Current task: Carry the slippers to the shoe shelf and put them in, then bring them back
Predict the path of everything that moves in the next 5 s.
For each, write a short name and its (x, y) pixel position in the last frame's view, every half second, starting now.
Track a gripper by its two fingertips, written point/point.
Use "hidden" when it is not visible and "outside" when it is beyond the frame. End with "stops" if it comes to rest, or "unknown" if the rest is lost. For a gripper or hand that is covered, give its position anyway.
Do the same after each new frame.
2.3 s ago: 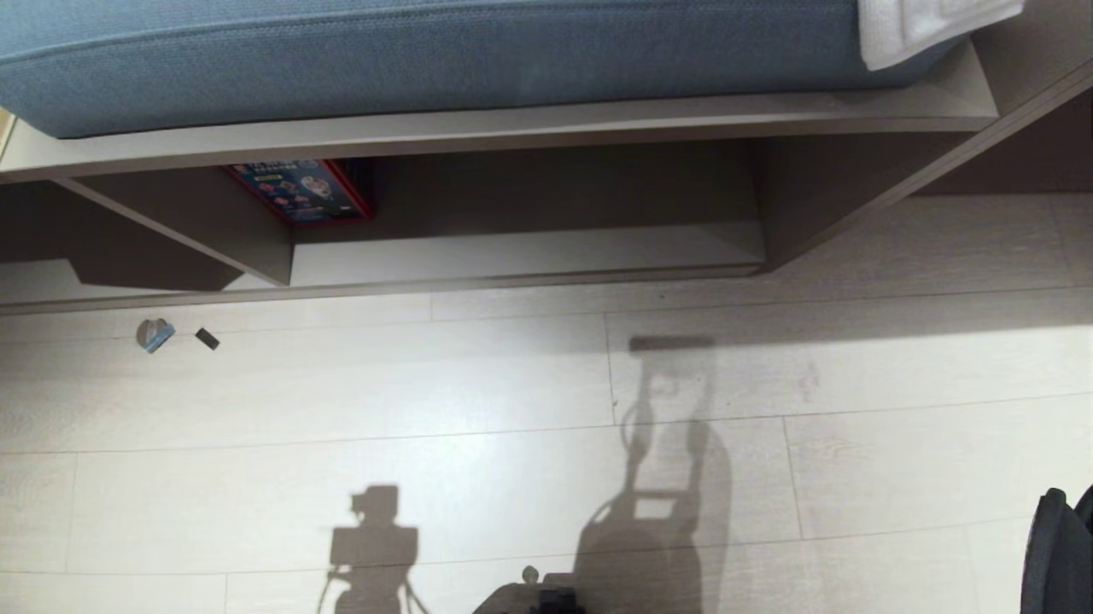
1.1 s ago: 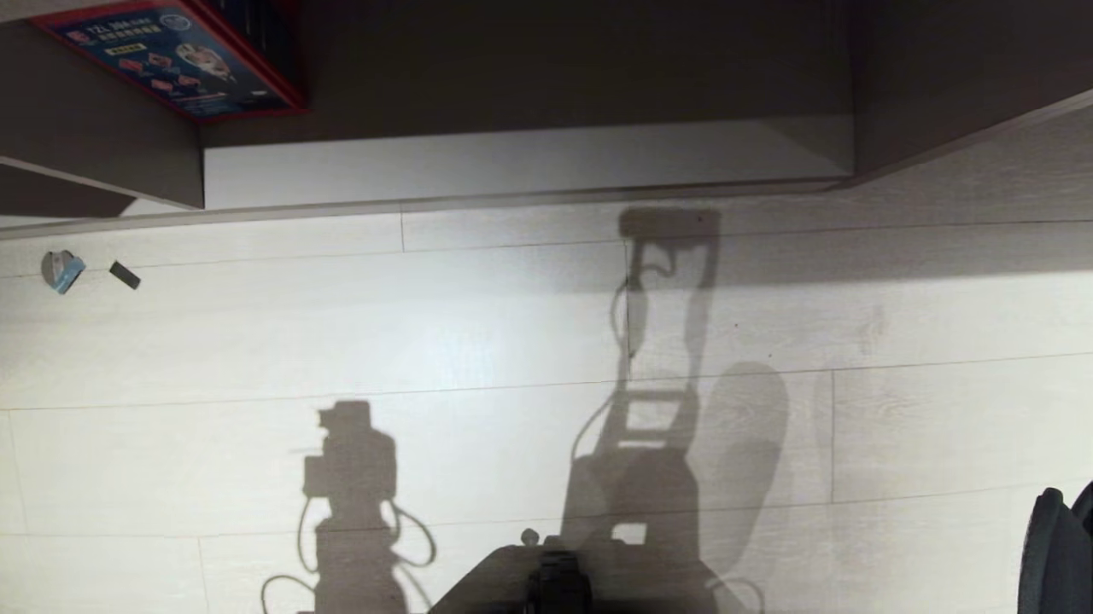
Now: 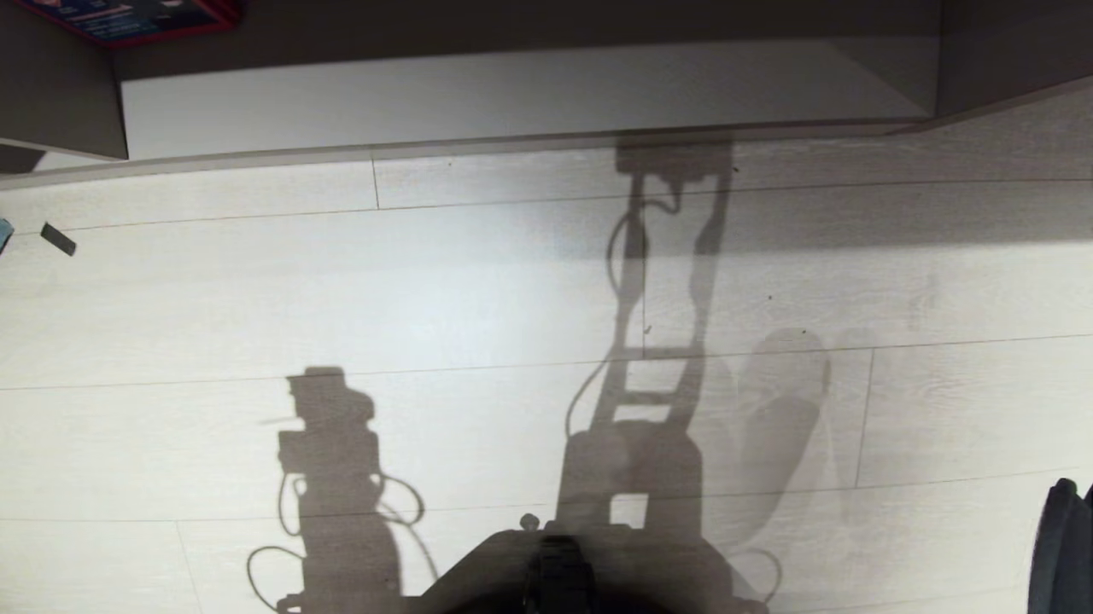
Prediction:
pair of dark slippers: (1072, 566) (1063, 475) (956, 314) (898, 190) (879, 126) (861, 91) (843, 57) (831, 40) (825, 29) (817, 29) (813, 31)
robot's right gripper: outside outside (955, 315)/(957, 313) (879, 152)/(883, 151) (875, 94)/(878, 94) (855, 30)/(858, 30) outside outside outside outside outside

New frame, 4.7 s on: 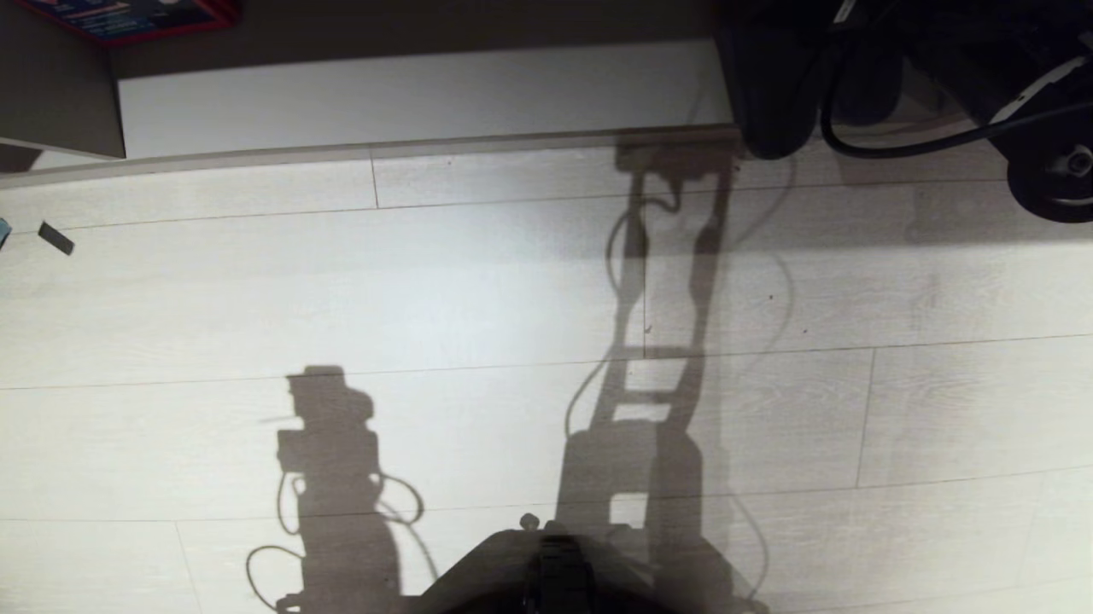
robot's right gripper: outside outside outside (811, 41)/(914, 10) (863, 108)/(953, 78) (1052, 131)/outside outside outside outside outside outside

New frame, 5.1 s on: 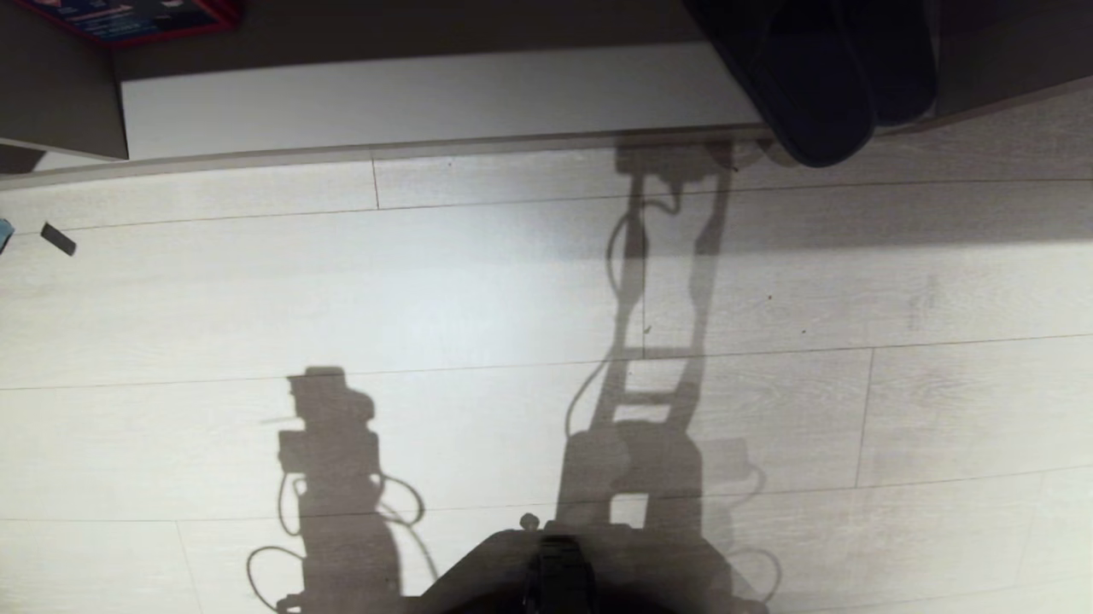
pair of dark slippers: (815, 38) (791, 55) (768, 73) (742, 99) (712, 151) (691, 193) (674, 231) (660, 264) (649, 295) (642, 324) (637, 352)

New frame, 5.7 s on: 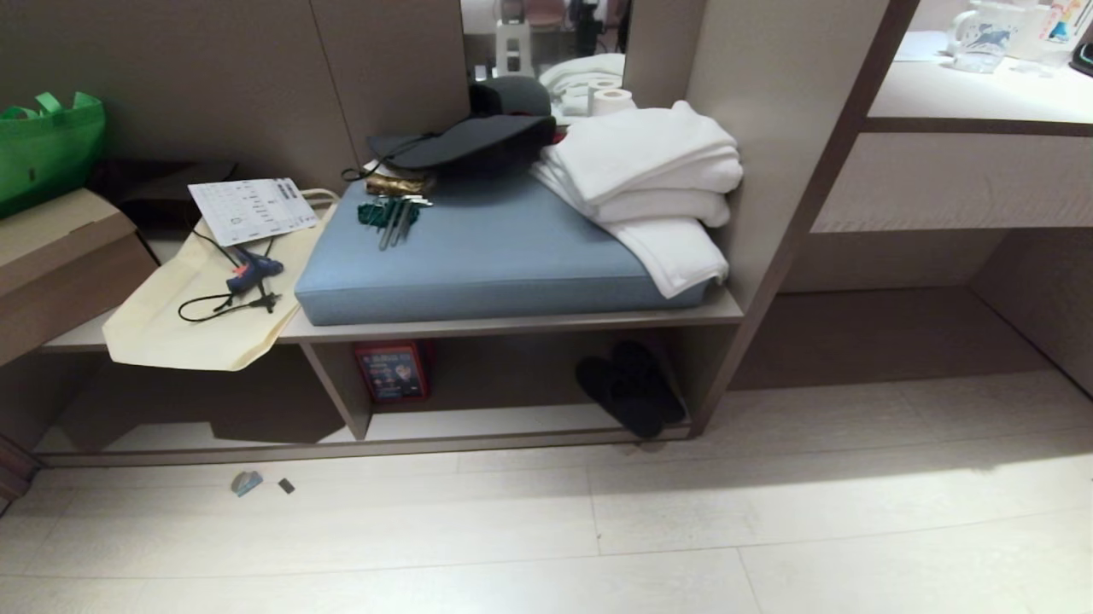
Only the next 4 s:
pair of dark slippers: (630, 389) (628, 413) (626, 437) (625, 447) (625, 447) (625, 447) (625, 447) (626, 429) (628, 406)

